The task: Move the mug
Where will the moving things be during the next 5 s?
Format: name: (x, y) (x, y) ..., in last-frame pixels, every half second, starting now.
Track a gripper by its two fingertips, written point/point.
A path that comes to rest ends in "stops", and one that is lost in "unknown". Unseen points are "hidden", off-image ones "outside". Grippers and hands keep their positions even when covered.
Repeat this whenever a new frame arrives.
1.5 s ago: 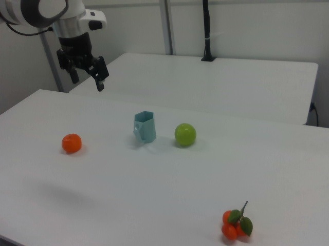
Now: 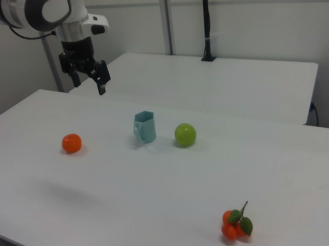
gripper: (102, 93)/(80, 87) (107, 97)/(88, 91) (122, 99)/(106, 93) (130, 107)/(116, 102) (138, 121)/(124, 116) (139, 128)/(126, 123) (141, 134)/(128, 130) (143, 138)/(131, 135) (144, 137)/(135, 135) (143, 139)/(136, 136) (142, 138)/(138, 137)

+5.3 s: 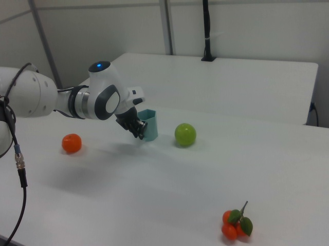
light blue hexagonal mug: (147, 126) (144, 115) (142, 104) (136, 98) (118, 117) (118, 143) (123, 171) (123, 179) stops
gripper: (142, 138)/(138, 137) (143, 129)/(138, 127) (138, 113)/(133, 112) (129, 109)/(124, 108) (110, 125)/(104, 124) (108, 160)/(101, 159) (116, 185)/(110, 184) (117, 195)/(111, 193) (118, 198)/(109, 195) (121, 196)/(99, 190) (119, 149)/(94, 143)

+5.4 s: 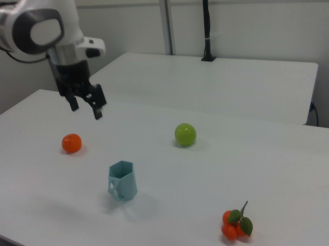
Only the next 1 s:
gripper: (98, 117)/(76, 109) (81, 102)/(62, 94) (95, 96)/(73, 90)

